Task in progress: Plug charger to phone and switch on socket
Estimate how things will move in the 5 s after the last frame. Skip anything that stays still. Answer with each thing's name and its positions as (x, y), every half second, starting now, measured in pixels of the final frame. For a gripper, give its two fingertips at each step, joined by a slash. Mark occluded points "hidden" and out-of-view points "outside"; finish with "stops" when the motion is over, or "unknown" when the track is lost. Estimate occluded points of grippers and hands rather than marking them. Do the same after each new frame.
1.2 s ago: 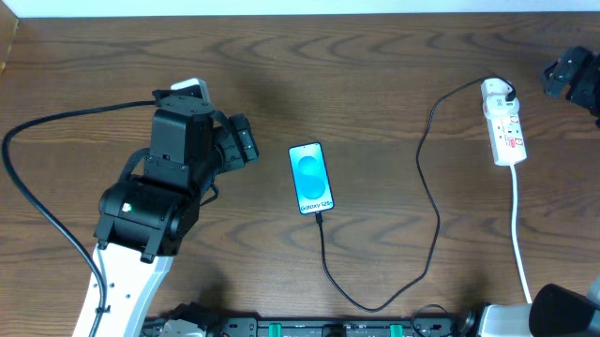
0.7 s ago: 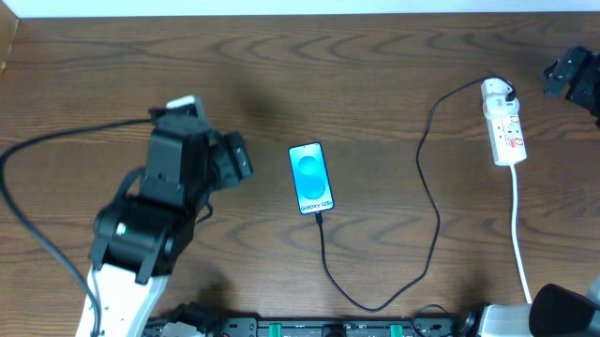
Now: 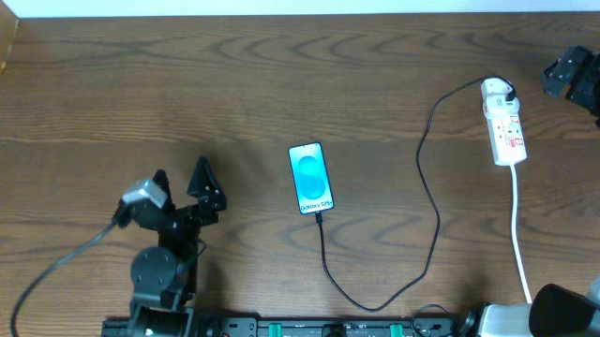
robot's left gripper: (161, 172)/(201, 160) (154, 195)/(192, 181) (164, 194)/(209, 190) stops
robot's right gripper: (544, 73)/(597, 99) (544, 73)/(597, 99) (544, 73)/(597, 99) (544, 73)/(597, 99) (544, 73)/(597, 99) (533, 58)/(590, 75) (467, 140)/(516, 145) (452, 187)/(498, 192) (456, 186)/(506, 187) (453, 187)/(506, 185) (439, 191)/(492, 183)

